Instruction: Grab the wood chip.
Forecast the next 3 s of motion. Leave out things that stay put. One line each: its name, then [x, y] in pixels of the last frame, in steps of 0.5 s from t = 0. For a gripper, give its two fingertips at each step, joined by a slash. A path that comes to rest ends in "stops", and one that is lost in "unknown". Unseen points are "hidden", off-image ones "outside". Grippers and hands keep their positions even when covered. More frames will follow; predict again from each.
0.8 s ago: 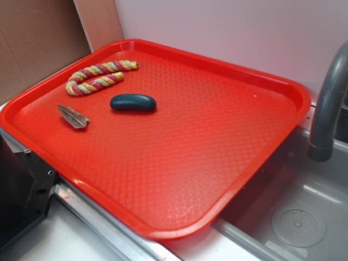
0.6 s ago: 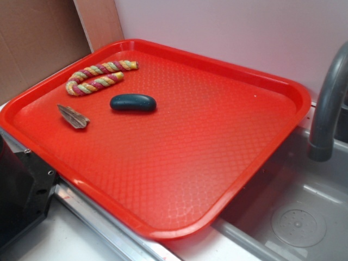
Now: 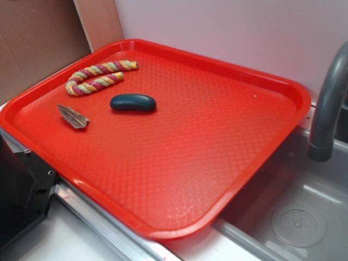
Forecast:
brown wood chip: [74, 117] [74, 117] [74, 117] [74, 117] [75, 117] [78, 112] [82, 99]
robot's right gripper: outside outside/[48, 21] [32, 85]/[74, 60] [53, 111]/[89, 91] [58, 120]/[89, 104] [71, 113]/[87, 105] [74, 99]/[90, 91]

